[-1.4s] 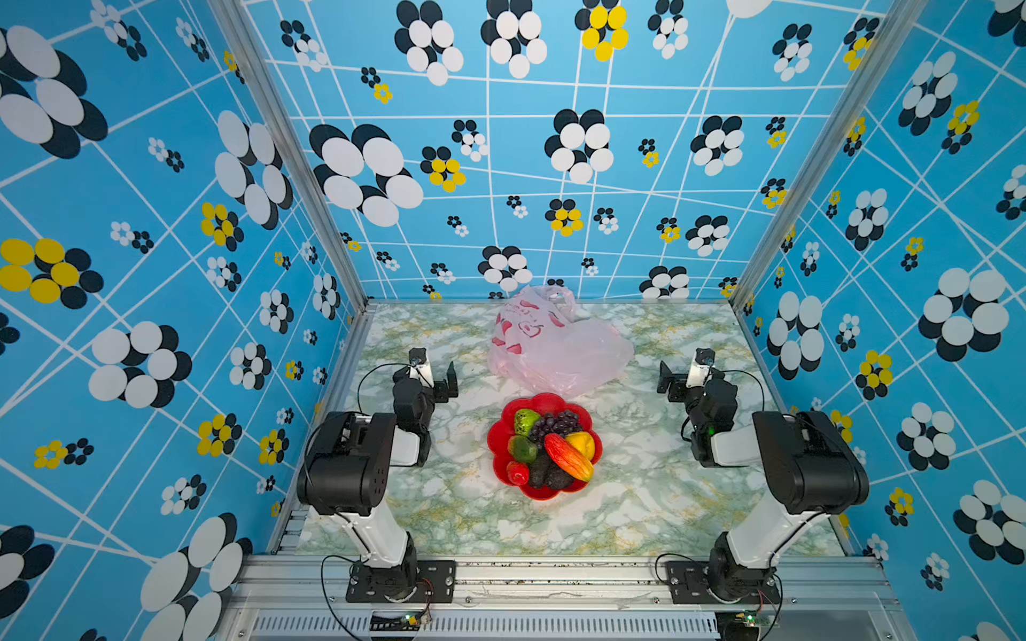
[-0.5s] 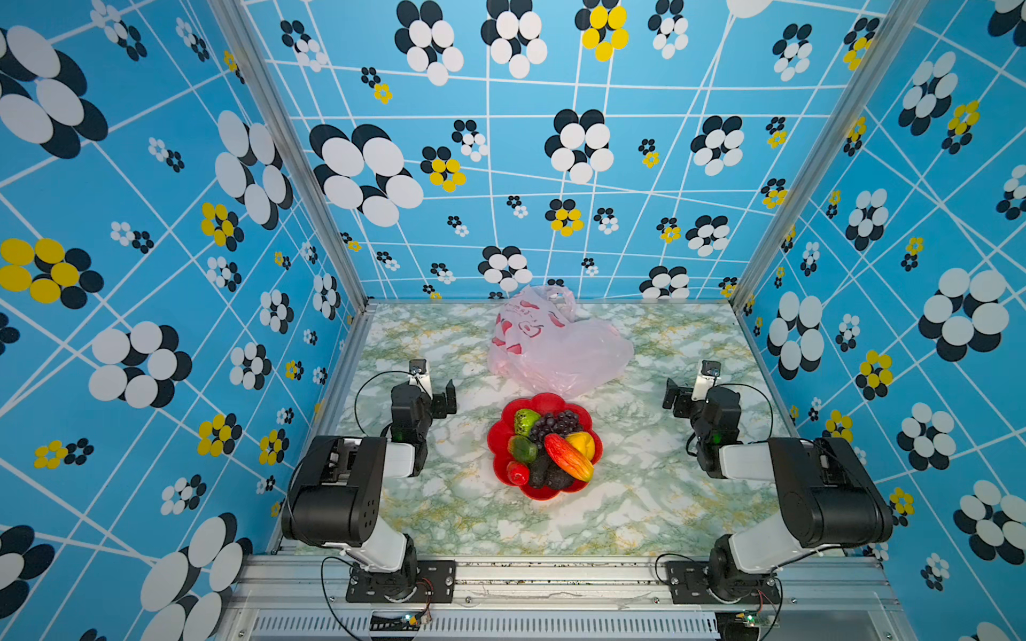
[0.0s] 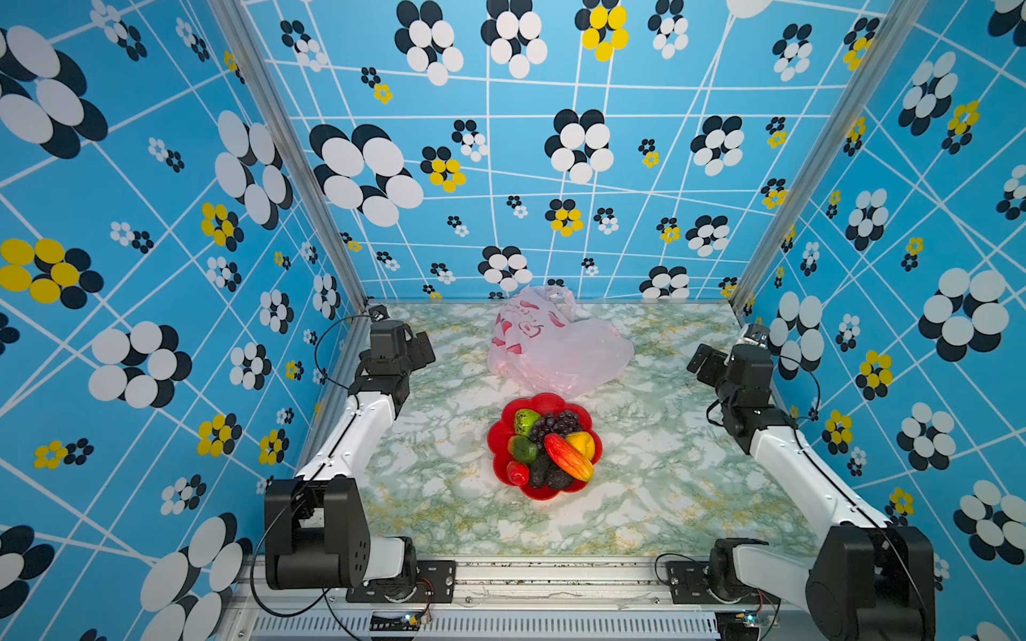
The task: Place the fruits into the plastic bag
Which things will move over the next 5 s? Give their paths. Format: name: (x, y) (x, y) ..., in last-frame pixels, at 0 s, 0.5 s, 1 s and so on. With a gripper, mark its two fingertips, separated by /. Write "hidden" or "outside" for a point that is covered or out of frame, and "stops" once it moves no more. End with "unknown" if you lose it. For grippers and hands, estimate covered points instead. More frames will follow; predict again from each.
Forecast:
pink plastic bag: (555, 343) (555, 343) (555, 343) (555, 343) (555, 343) (555, 343) (559, 343) (575, 335) (595, 325) (592, 316) (573, 308)
robot's left gripper: (380, 352)/(419, 338) (413, 378)/(447, 357) (460, 401)/(489, 379) (462, 399)/(491, 377) (458, 403)/(487, 380) (450, 406)/(479, 382) (445, 409)/(474, 384) stops
robot's right gripper: (701, 345)/(742, 363) (681, 338)/(716, 360) (640, 370)/(665, 403) (618, 350)/(638, 382) (609, 343)/(627, 372) (608, 340)/(624, 365) (616, 357)/(617, 358) (636, 332)/(637, 332) (630, 273)/(631, 273) (602, 261)/(603, 260) (541, 279)/(542, 278)

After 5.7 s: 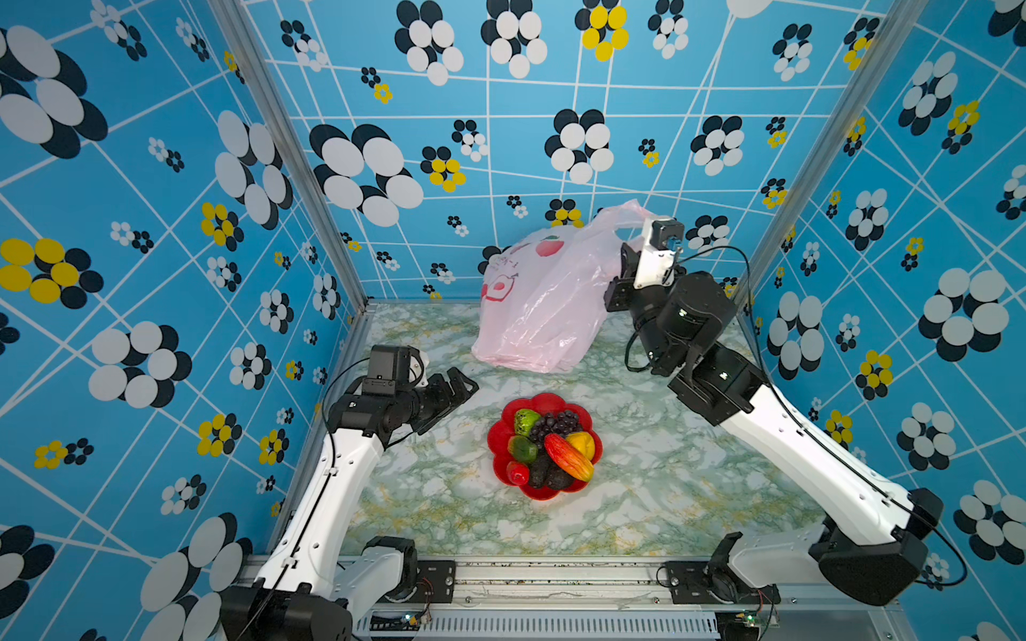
pink plastic bag: (547, 296) (528, 317) (510, 337) (500, 345) (492, 349) (484, 353) (493, 339) (487, 377) (470, 407) (465, 409) (473, 396)
robot's left gripper: (449, 409)/(478, 385) (451, 411)/(481, 388) (439, 418)/(472, 396) (435, 375)/(467, 351) (439, 293)/(460, 278) (459, 298)/(459, 298) (531, 276)/(531, 276) (496, 398)/(496, 398) (483, 412)/(483, 412) stops
robot's right gripper: (627, 250)/(629, 250) (544, 356)/(559, 358) (510, 360)/(545, 358) (564, 328)/(596, 333) (556, 330)/(585, 336) (553, 329)/(581, 334) (583, 301)/(612, 309) (607, 333)/(646, 345) (554, 350)/(589, 364) (529, 350)/(557, 363) (531, 372)/(538, 374)

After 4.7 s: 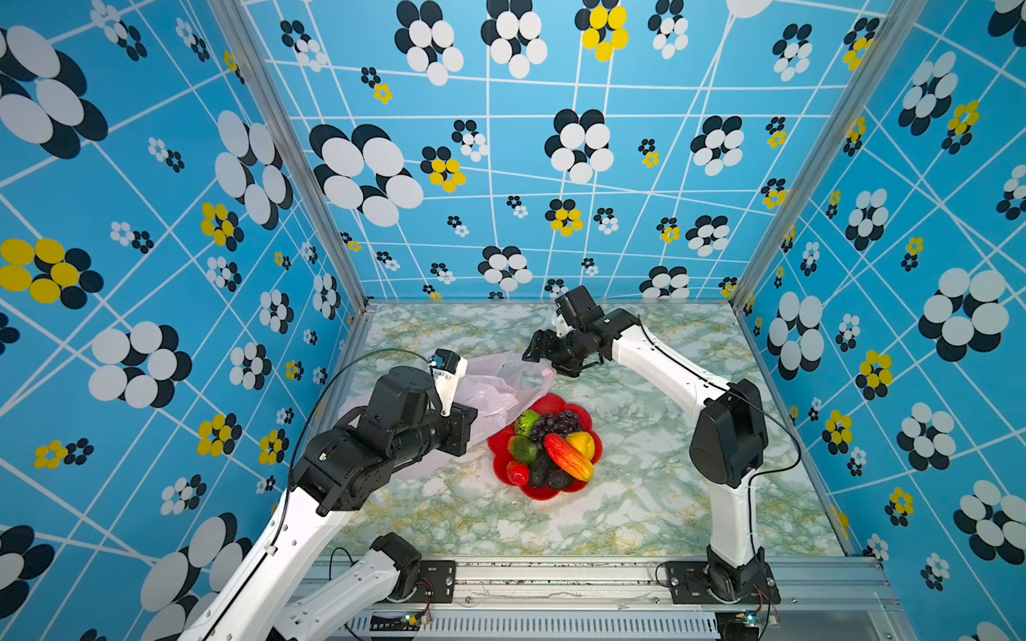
pink plastic bag: (465, 409) (479, 388) (509, 362) (534, 351) (542, 353) (545, 353) (542, 354) (530, 317) (517, 280) (510, 332) (498, 330)
robot's left gripper: (479, 412)/(479, 413) (469, 409)/(478, 411) (460, 394)/(502, 403) (485, 362)/(525, 382) (510, 361)/(536, 384) (521, 374)/(541, 394) (529, 369)/(530, 369) (485, 340)/(485, 341) (470, 256)/(470, 256) (466, 355)/(466, 355) (444, 278)/(444, 278)
robot's right gripper: (524, 359)/(549, 370) (540, 369)/(541, 370) (579, 314)/(580, 314) (588, 346)/(589, 346) (593, 348)/(595, 348) (594, 350)/(595, 350) (595, 349)/(596, 350) (588, 320)/(589, 321) (628, 219)/(629, 219) (582, 335)/(583, 335) (578, 220)/(579, 220)

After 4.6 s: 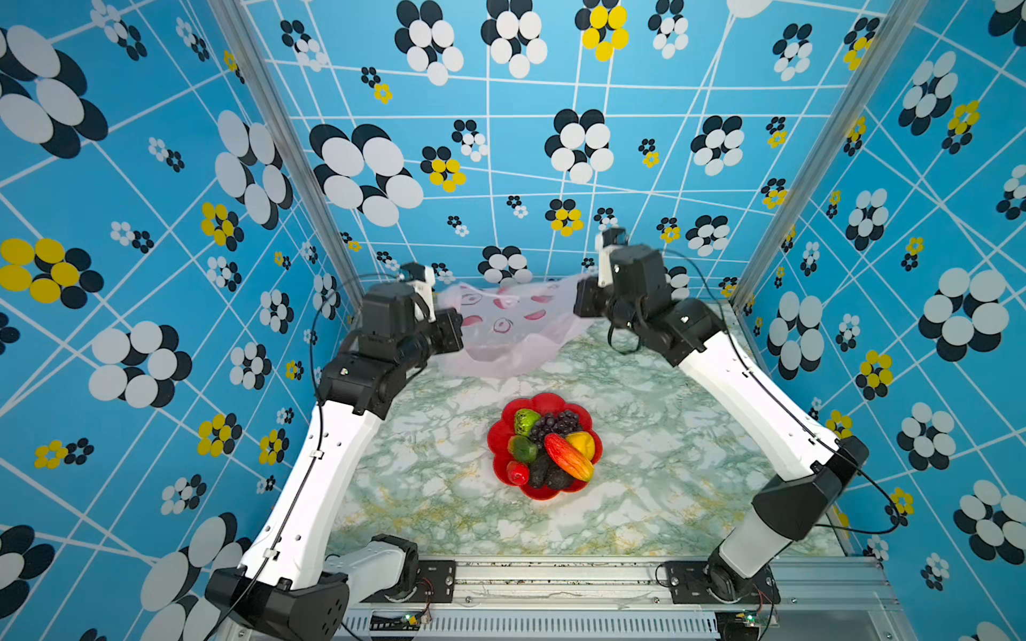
pink plastic bag: (507, 325) (496, 331) (486, 337) (478, 343) (479, 349) (479, 354) stops
red-orange mango: (567, 457) (567, 457) (567, 457) (567, 457) (567, 457) (567, 457) (567, 457) (565, 457) (565, 450) (538, 438) (492, 423)
robot's left gripper: (460, 308)/(461, 308) (448, 313)/(448, 313) (468, 397)/(468, 397) (474, 387)/(474, 387) (478, 391)/(478, 391) (479, 399)/(479, 399) stops
robot's right gripper: (577, 274)/(579, 274) (573, 269)/(575, 268) (577, 360)/(578, 360) (562, 331)/(583, 332) (599, 377)/(633, 373) (562, 455)/(593, 437) (556, 459)/(582, 442) (554, 460)/(570, 448) (551, 450)/(564, 442) (524, 420)/(537, 421) (482, 413)/(494, 420)

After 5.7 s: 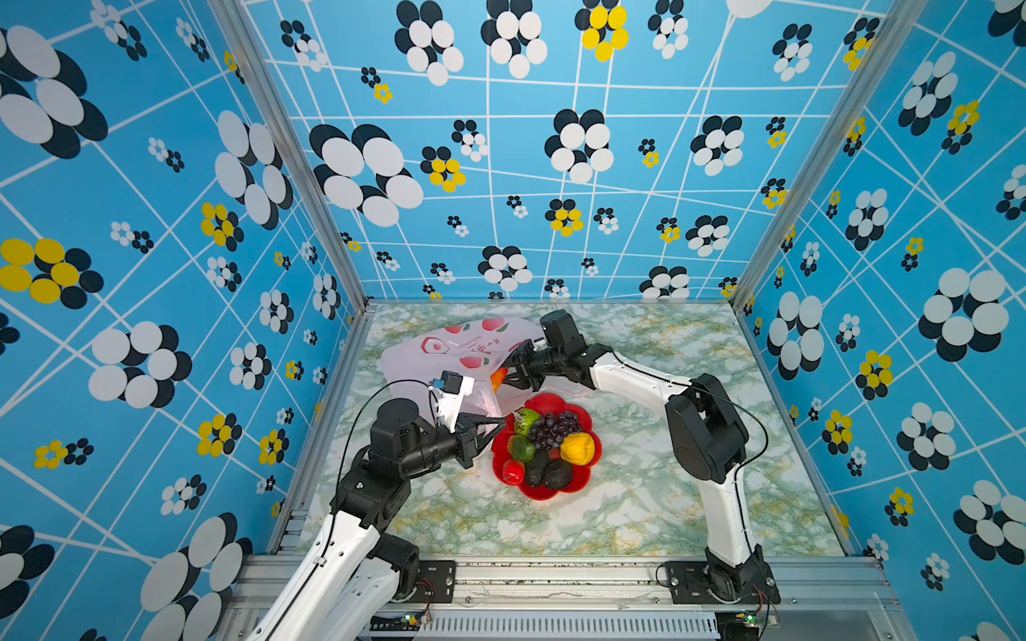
red-orange mango: (502, 375) (523, 338) (512, 362) (507, 366) stops
robot's left gripper: (507, 421)/(507, 421) (514, 402)/(514, 402) (504, 405)/(504, 405) (501, 405)/(501, 405) stops
robot's right gripper: (494, 364)/(500, 377) (523, 323)/(528, 335) (519, 323)/(527, 340) (519, 328)/(530, 344) (538, 340)/(554, 354) (584, 383)/(607, 394) (587, 435)/(615, 446) (565, 445)/(594, 456) (538, 441)/(569, 449) (515, 446)/(546, 451) (512, 452)/(536, 454)

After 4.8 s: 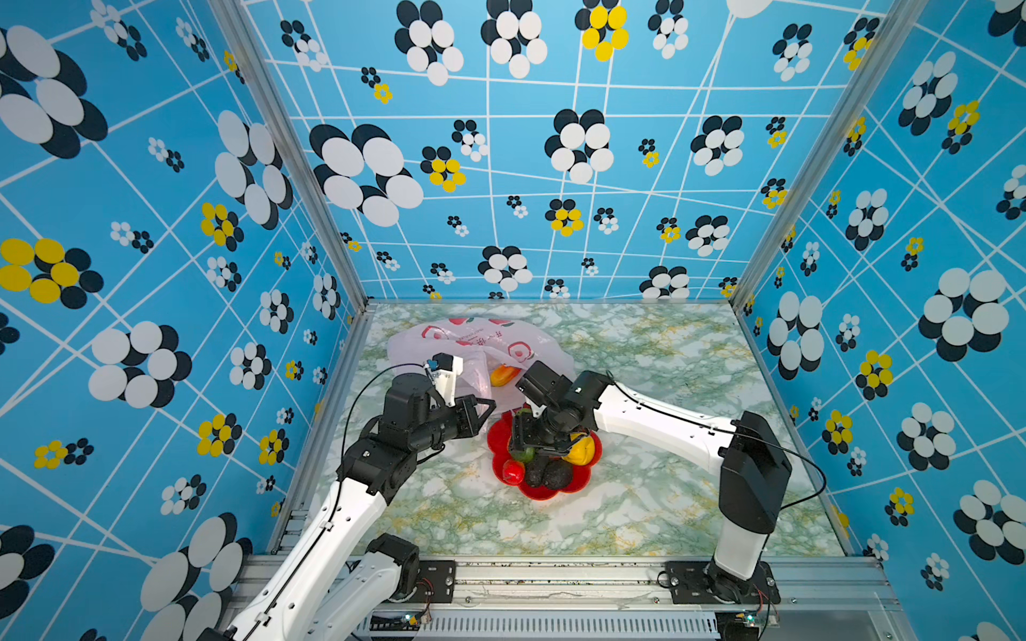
green mango: (521, 449) (521, 448) (523, 446) (527, 433) (525, 422) (515, 407) (503, 391) (493, 386) (484, 385) stops
robot's right gripper: (511, 450)/(539, 453) (515, 454)/(531, 455) (522, 454)/(533, 454) (529, 442)/(539, 442) (531, 441)/(539, 443) (526, 414)/(534, 417) (486, 390)/(493, 394) (473, 373)/(486, 384) (489, 373)/(507, 383) (552, 402)/(579, 401) (581, 447)/(618, 433)

